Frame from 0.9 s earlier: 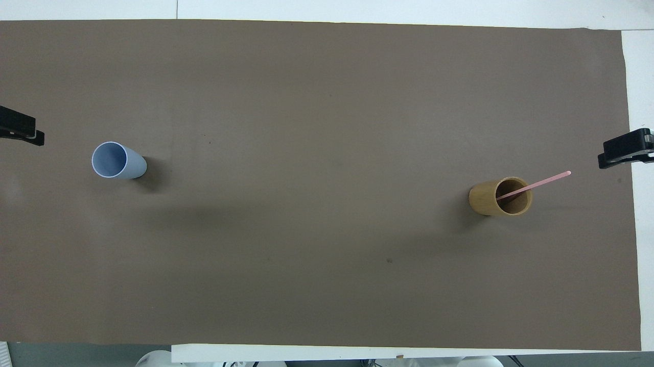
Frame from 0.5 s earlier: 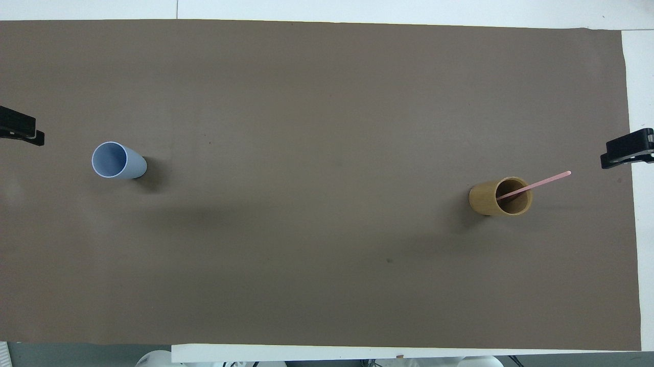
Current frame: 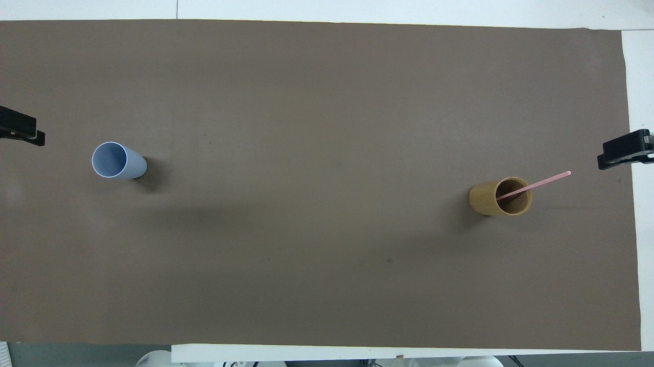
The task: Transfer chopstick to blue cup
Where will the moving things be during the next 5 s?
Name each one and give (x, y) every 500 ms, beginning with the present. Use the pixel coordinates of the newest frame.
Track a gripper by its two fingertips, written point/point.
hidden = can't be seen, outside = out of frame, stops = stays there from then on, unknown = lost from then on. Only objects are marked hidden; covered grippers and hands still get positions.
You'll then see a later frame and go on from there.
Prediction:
blue cup: (119, 161) (119, 161) (119, 161) (220, 146) (286, 160) stops
pink chopstick: (527, 188) (527, 188) (527, 188) (527, 188) (527, 188) (527, 188) (527, 188) (527, 188) (528, 187) (537, 187) (549, 164)
robot's left gripper: (38, 139)/outside (99, 156)/(58, 161) (103, 161)/(87, 164) (202, 150)/(201, 150) (275, 166)/(273, 167) (283, 160)/(258, 170) (136, 125)/(84, 143) (38, 132)/outside (58, 142)/outside (36, 137)/outside (36, 138)/outside
robot's right gripper: outside/(602, 161) (612, 167)/(565, 163) (586, 170)/(547, 165) (562, 166)/(528, 160) (566, 177)/(535, 175) (558, 181)/(531, 180) (550, 182)/(531, 181) (551, 184)/(534, 184) (541, 181)/(537, 181) (545, 179)/(542, 179) (598, 158)/(594, 159)

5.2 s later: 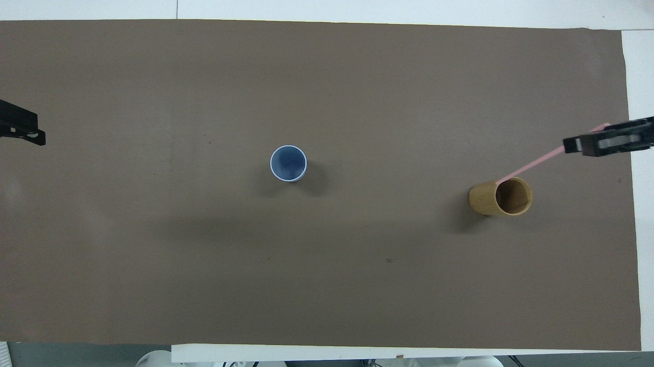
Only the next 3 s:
pink chopstick: (553, 154) (408, 155) (294, 156) (292, 155) (297, 154) (302, 150) (302, 150)
robot's right gripper: (573, 145)/(569, 146) (353, 155)/(348, 156) (298, 146)/(294, 146) (299, 138)/(294, 138) (307, 143)/(294, 143) (379, 109)/(328, 104) (623, 126)/(556, 130)

